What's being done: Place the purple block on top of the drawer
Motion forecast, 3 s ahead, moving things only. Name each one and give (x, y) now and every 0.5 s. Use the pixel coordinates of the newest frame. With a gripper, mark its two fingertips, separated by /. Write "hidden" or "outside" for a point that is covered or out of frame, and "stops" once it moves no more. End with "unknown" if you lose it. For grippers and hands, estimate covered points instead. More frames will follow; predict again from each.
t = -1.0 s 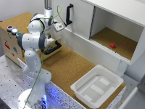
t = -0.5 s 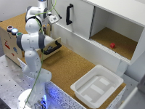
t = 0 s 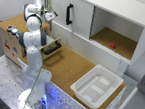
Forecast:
gripper: (42, 24)/(39, 25) (41, 23)/(38, 24) (41, 22)/(36, 24) (43, 23)/(36, 24) (46, 23)/(38, 24) (51, 27)/(43, 27) (59, 33)/(50, 33)

